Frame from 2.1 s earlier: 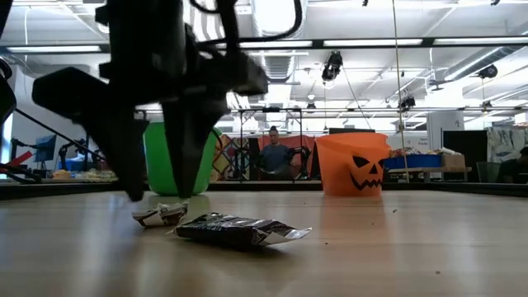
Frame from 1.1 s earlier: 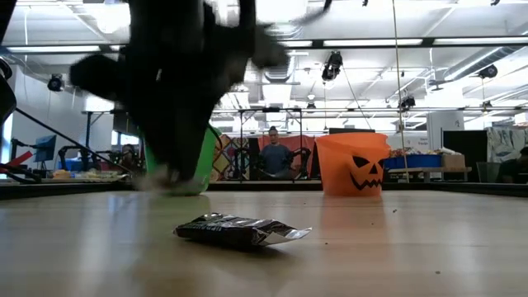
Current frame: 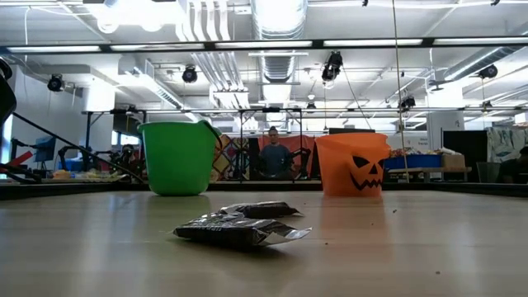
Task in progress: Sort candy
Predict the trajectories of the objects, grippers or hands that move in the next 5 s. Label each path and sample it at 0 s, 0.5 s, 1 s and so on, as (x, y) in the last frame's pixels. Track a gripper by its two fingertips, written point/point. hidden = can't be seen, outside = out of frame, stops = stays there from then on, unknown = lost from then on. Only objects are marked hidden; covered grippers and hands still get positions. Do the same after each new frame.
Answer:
small brown wrapped candy bar: (260, 210) (260, 210) (260, 210) (260, 210) (263, 210) (273, 174) (281, 81) (279, 2) (281, 2) (282, 2) hidden
robot's left gripper: outside (262, 70)/(269, 65) (251, 153)/(254, 151) (246, 184)/(256, 186) (253, 214)/(263, 217) (257, 212)/(259, 213) (269, 53)/(270, 49) (247, 18)/(247, 13) (238, 40)/(238, 36) outside outside
robot's right gripper: outside outside outside outside outside outside outside outside outside outside/(292, 2) outside

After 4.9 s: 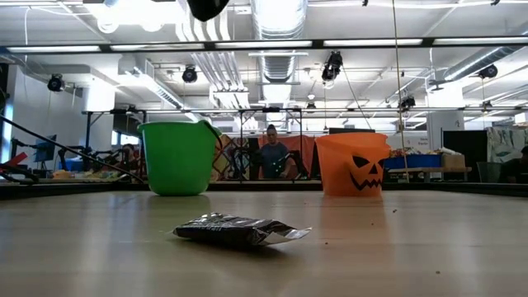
small brown wrapped candy bar: hidden hidden hidden (291, 86) (246, 90) (199, 107) hidden hidden hidden hidden hidden
robot's left gripper: outside outside outside outside (185, 3)/outside (161, 6)/outside (159, 8)/outside (163, 14)/outside (186, 27)/(182, 3) (198, 55)/(188, 28) (228, 86)/(215, 60)
robot's right gripper: outside outside outside (319, 70)/(319, 71) (278, 74)/(279, 75) (225, 94)/(225, 95) (207, 114)/(210, 116) (205, 106)/(219, 116) (238, 25)/(248, 38) outside outside

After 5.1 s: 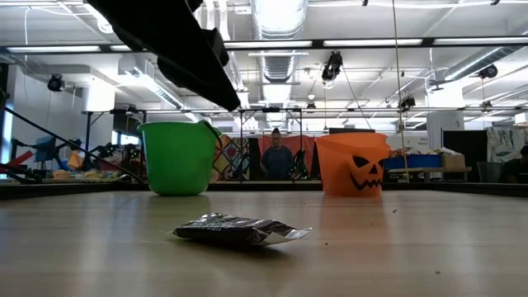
brown and silver Hershey's bar: (240, 230) (240, 230) (240, 228) (240, 226) (246, 217) (248, 219) (248, 219) (248, 220) (254, 215) (256, 166) (253, 92)
robot's left gripper: (233, 98)/(219, 75) (243, 169)/(214, 163) (249, 223)/(220, 231) (242, 231)/(231, 235) (255, 177)/(252, 178) (256, 121)/(254, 120) (249, 176)/(237, 181) (242, 232)/(231, 246) (239, 246)/(237, 249) (250, 196)/(247, 198) (258, 119)/(257, 119)

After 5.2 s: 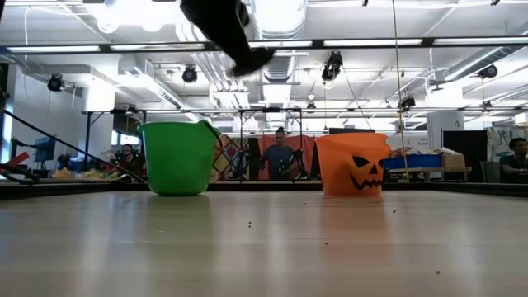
brown and silver Hershey's bar: (252, 62) (200, 59) (185, 83) (187, 110) hidden hidden hidden hidden hidden hidden hidden
robot's left gripper: (253, 75)/(252, 74) (202, 68)/(202, 67) (183, 86)/(185, 85) (189, 116)/(190, 115) (184, 123)/(188, 121) (179, 61)/(181, 52) outside outside outside (121, 4)/outside (134, 49)/(121, 38)
robot's right gripper: outside outside outside outside outside/(317, 3) outside outside outside outside/(427, 9) (422, 14)/(416, 26) (406, 56)/(405, 64)

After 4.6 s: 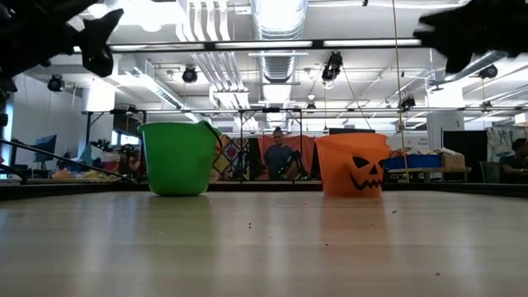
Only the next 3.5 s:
robot's left gripper: (122, 8)/outside (134, 53)/(122, 42) (135, 61)/(123, 49) stops
robot's right gripper: (415, 25)/(410, 36) (406, 59)/(406, 67) (405, 73)/(405, 80) stops

